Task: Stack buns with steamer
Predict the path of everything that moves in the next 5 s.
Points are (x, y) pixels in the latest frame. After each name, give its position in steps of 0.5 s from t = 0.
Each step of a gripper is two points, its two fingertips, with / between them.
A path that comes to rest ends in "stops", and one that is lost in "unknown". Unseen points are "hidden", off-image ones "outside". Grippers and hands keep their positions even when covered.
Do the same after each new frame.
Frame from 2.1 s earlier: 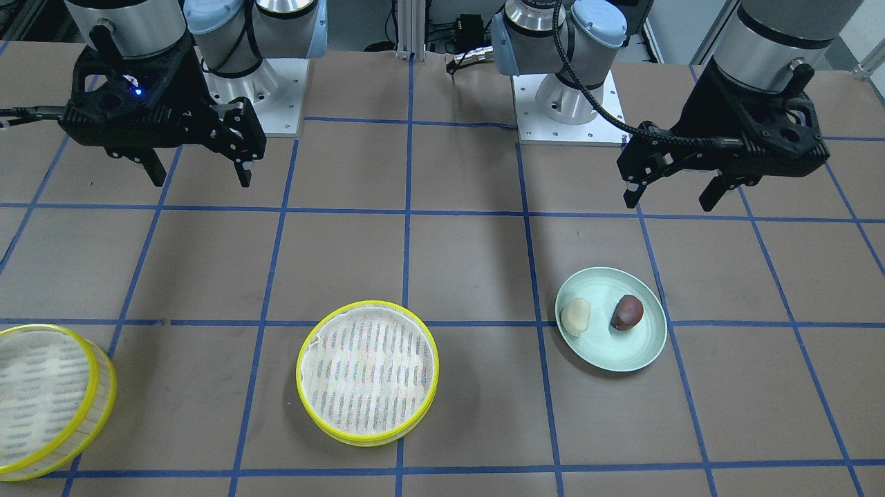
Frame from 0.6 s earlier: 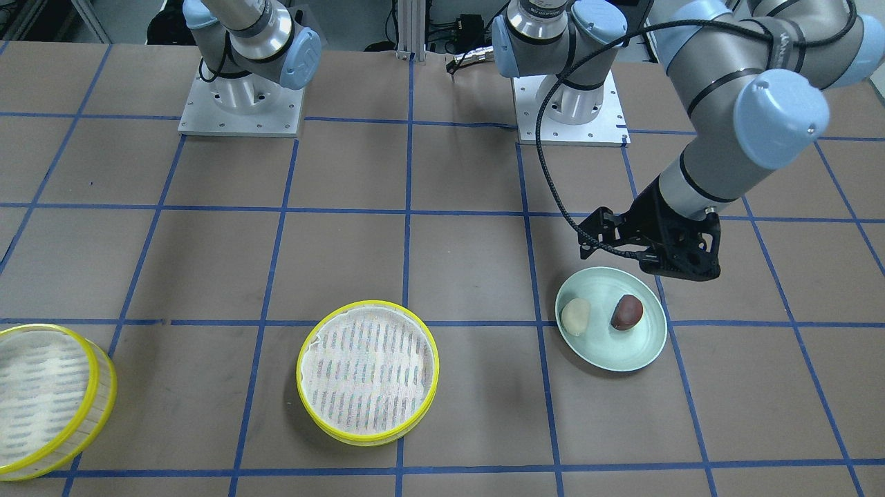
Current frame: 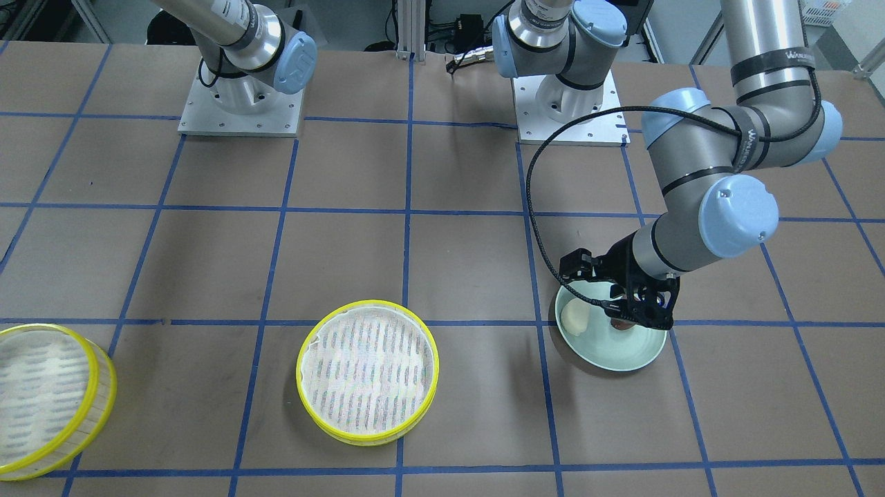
white bun: (575, 316) (583, 320) (591, 323) (598, 327) (551, 341) (497, 354) (442, 367) (404, 375) (410, 371) stops
yellow-rimmed steamer tray: (35, 400) (35, 400) (35, 400) (35, 400) (37, 385) (43, 378) (51, 375) (73, 372) (129, 371) (192, 367) (258, 363)
robot's left gripper: (609, 291)/(564, 279) (598, 310)/(558, 298) (589, 312)/(564, 304) (595, 317)/(589, 316) (557, 326)/(554, 326) (456, 351)/(452, 352) (404, 366)/(401, 366) (403, 363)/(382, 365) (410, 353)/(366, 363) (455, 365)/(409, 376) (595, 362)/(548, 370)
robot's right gripper: outside outside outside outside outside outside outside outside (58, 351)/(52, 350) (103, 348)/(97, 347) (183, 340)/(177, 339)

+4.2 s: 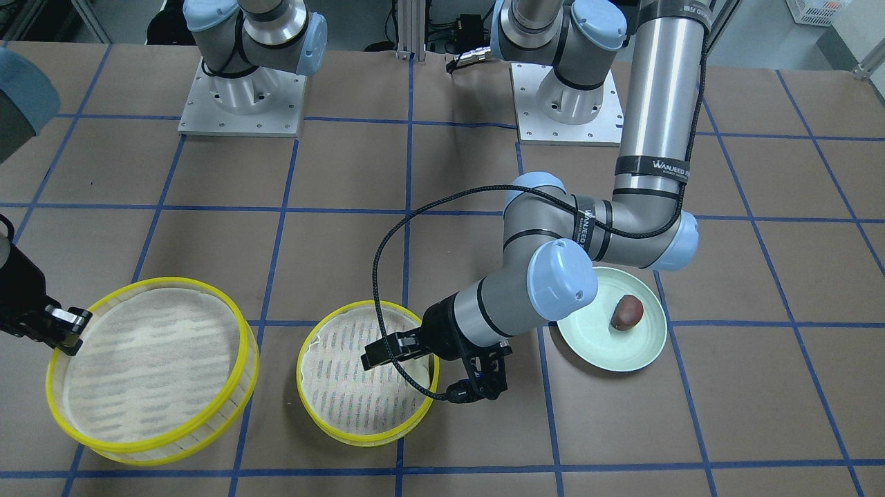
brown bun: (626, 312) (626, 312) (626, 312) (626, 313) (626, 315) (631, 321) (641, 329) (650, 338) (635, 340) (581, 339) (509, 337)
yellow-rimmed steamer tray: (152, 370) (218, 366) (284, 361) (340, 357) (354, 357) (361, 357) stops
robot's left gripper: (412, 354)/(367, 364) (505, 370)/(459, 381) (632, 349)/(583, 355) (643, 316)/(595, 309) (645, 319)/(600, 301) (642, 323)/(602, 307) (628, 319)/(621, 316) (650, 334)/(643, 333) (639, 339)/(634, 338) (583, 338)/(578, 339) (501, 339)/(496, 341)
robot's right gripper: (76, 349)/(70, 348) (125, 347)/(119, 345) (224, 335)/(218, 334) (268, 344)/(262, 343) (283, 349)/(277, 348) (294, 345)/(288, 344) (295, 344)/(290, 344) (296, 347)/(291, 347) (297, 349)/(290, 348) (304, 354)/(274, 350) (294, 282)/(227, 276)

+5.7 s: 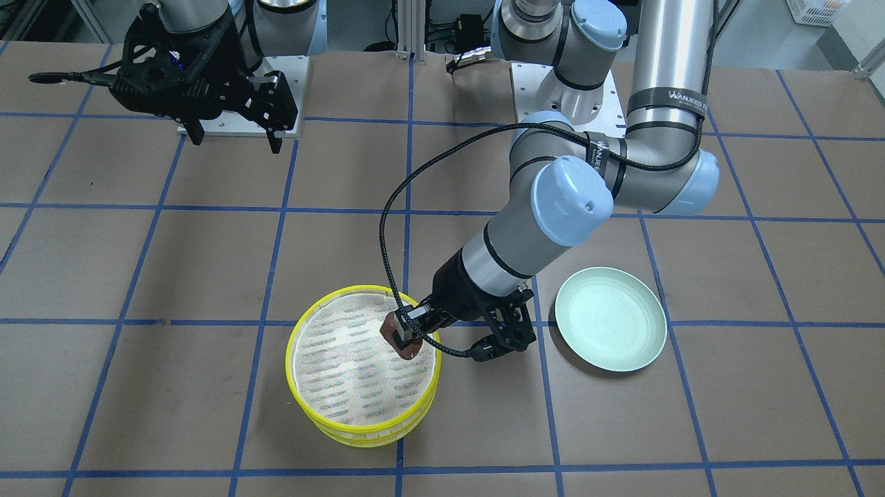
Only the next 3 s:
brown bun: (401, 334) (384, 358) (378, 367) stops
robot's left gripper: (408, 339)/(400, 342) (418, 337)/(376, 351) (474, 350)/(419, 360) (609, 327)/(546, 328) (668, 246)/(600, 247) (672, 204)/(603, 201) (672, 201)/(604, 196)
robot's right gripper: (275, 151)/(205, 144) (266, 166)/(192, 166) (244, 159)/(168, 161) (253, 150)/(175, 152) (258, 149)/(181, 153) stops

